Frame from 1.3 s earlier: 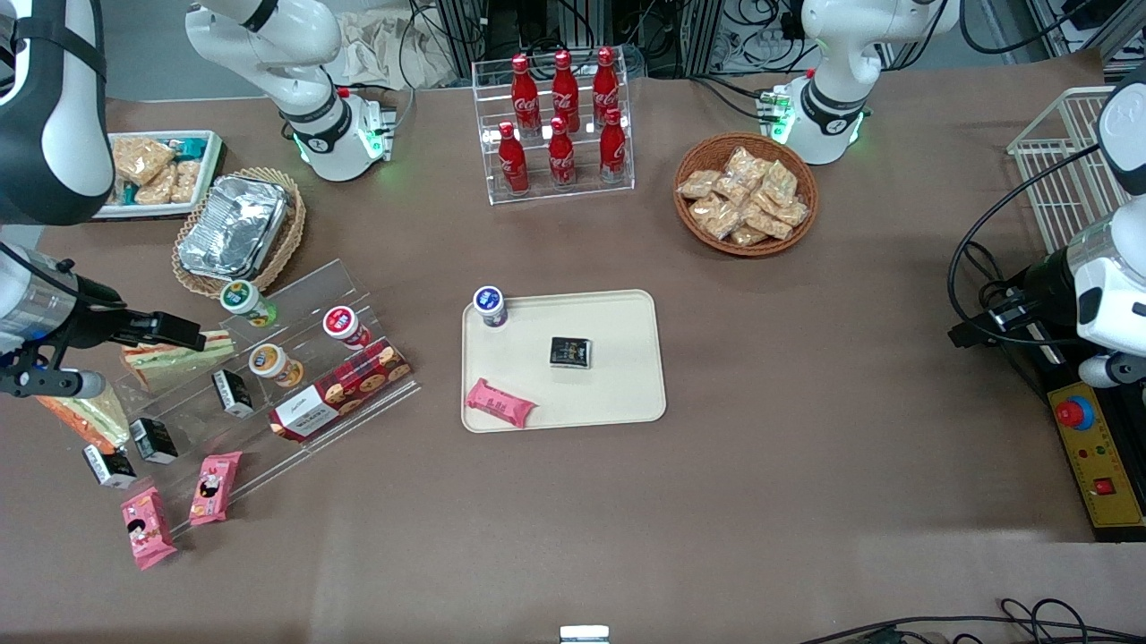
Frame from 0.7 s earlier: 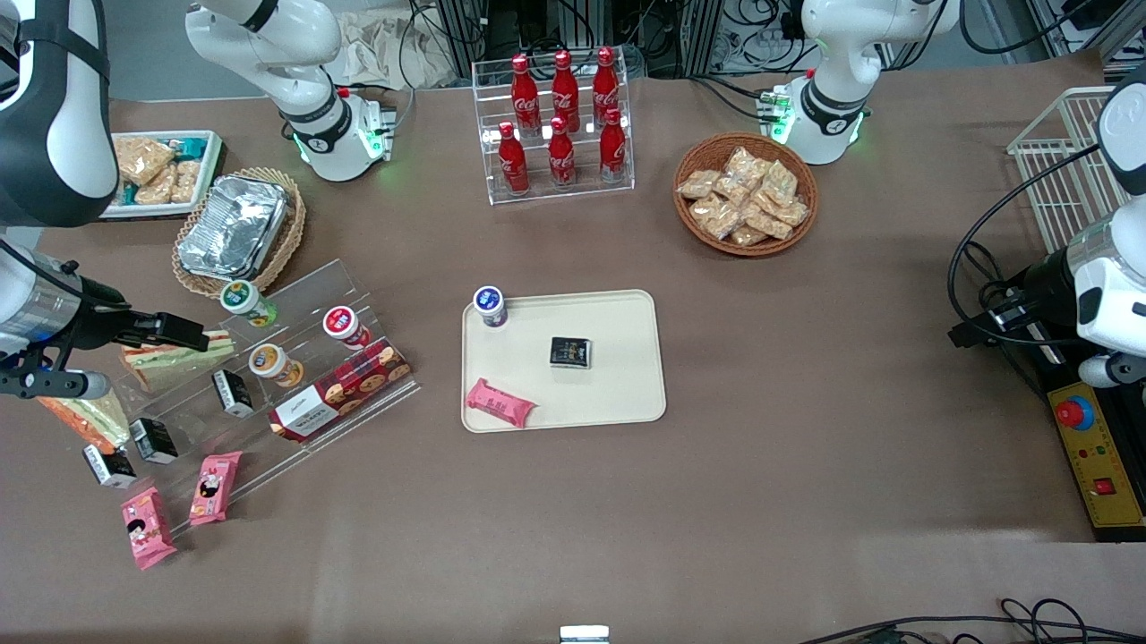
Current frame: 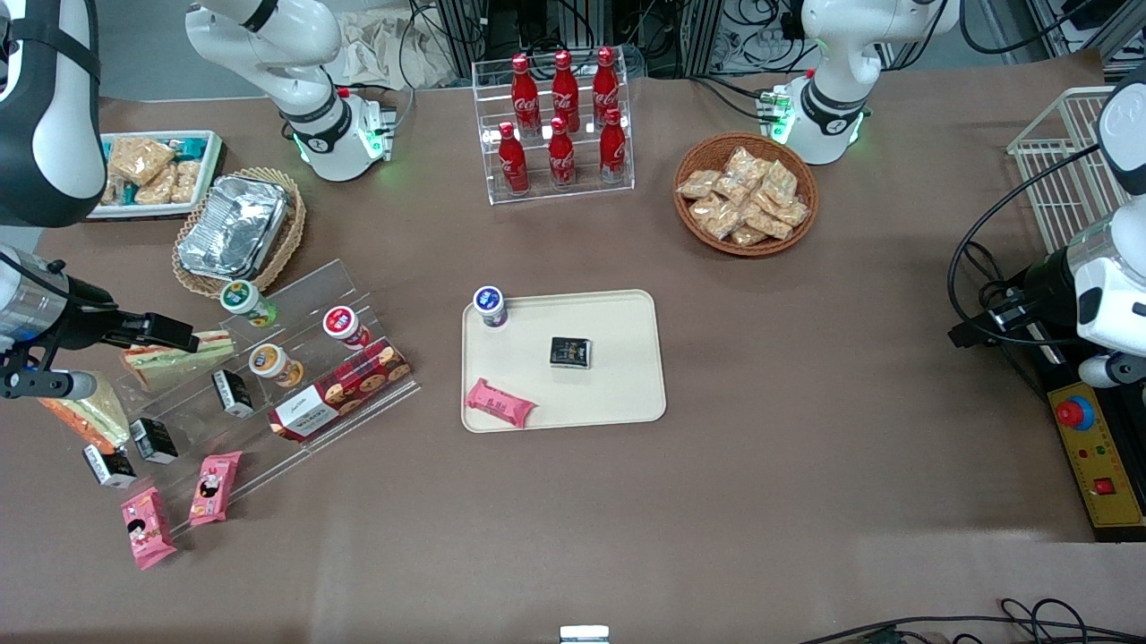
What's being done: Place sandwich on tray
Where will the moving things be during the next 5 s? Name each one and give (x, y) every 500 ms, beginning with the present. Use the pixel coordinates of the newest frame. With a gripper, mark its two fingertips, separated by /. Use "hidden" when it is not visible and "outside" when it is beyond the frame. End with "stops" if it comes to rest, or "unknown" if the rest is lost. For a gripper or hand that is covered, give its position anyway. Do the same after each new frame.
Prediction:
wrapped triangular sandwich: (84, 408) (84, 408) (84, 408) (84, 408) (84, 408) (84, 408) (84, 408) (84, 409) (70, 407) (40, 393) (152, 370)
gripper: (134, 342)/(194, 346) (90, 345)/(156, 342) (32, 363)/(98, 347) (25, 388)/(85, 358) (18, 406)/(76, 369) (24, 418)/(78, 378) (24, 411)/(76, 374) (43, 411)/(86, 379) (56, 397)/(72, 385) outside/(1, 370) (118, 350)/(136, 336)

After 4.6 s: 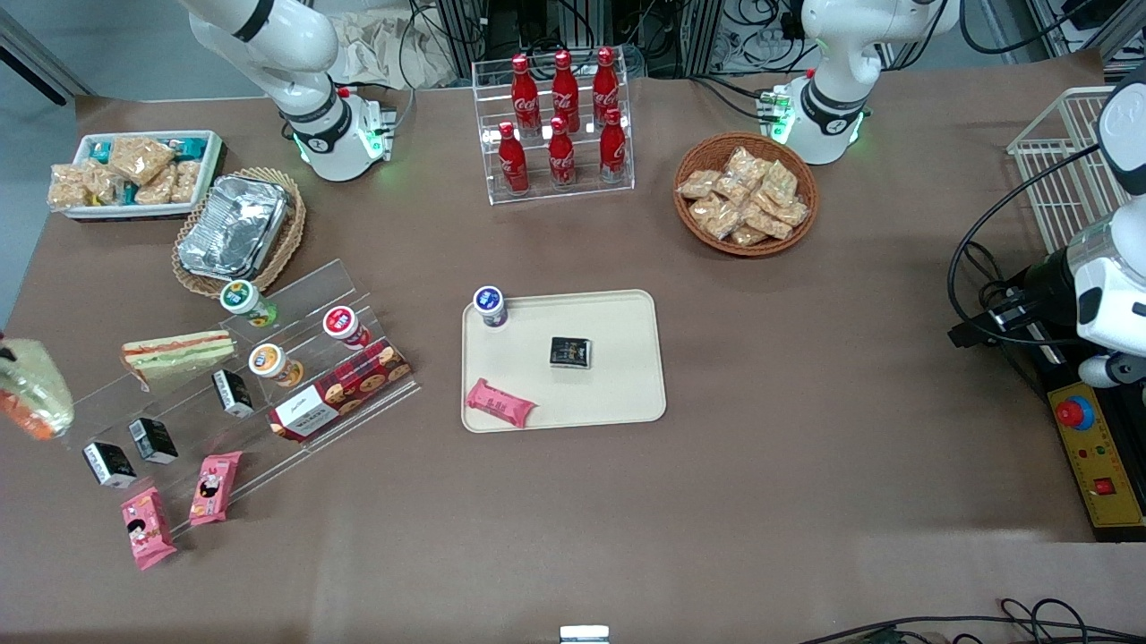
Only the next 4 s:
wrapped triangular sandwich: (30, 388) (198, 363) (407, 372) (537, 386) (573, 396) (578, 397) (574, 397) (571, 385) (569, 379)
gripper: outside/(14, 355) (173, 349)/(188, 334) (373, 364)/(381, 346) (500, 384)/(503, 369) (544, 404)/(545, 389) (554, 407)/(555, 392) (555, 423)/(558, 381) (467, 445)/(487, 390) (254, 436)/(299, 381)

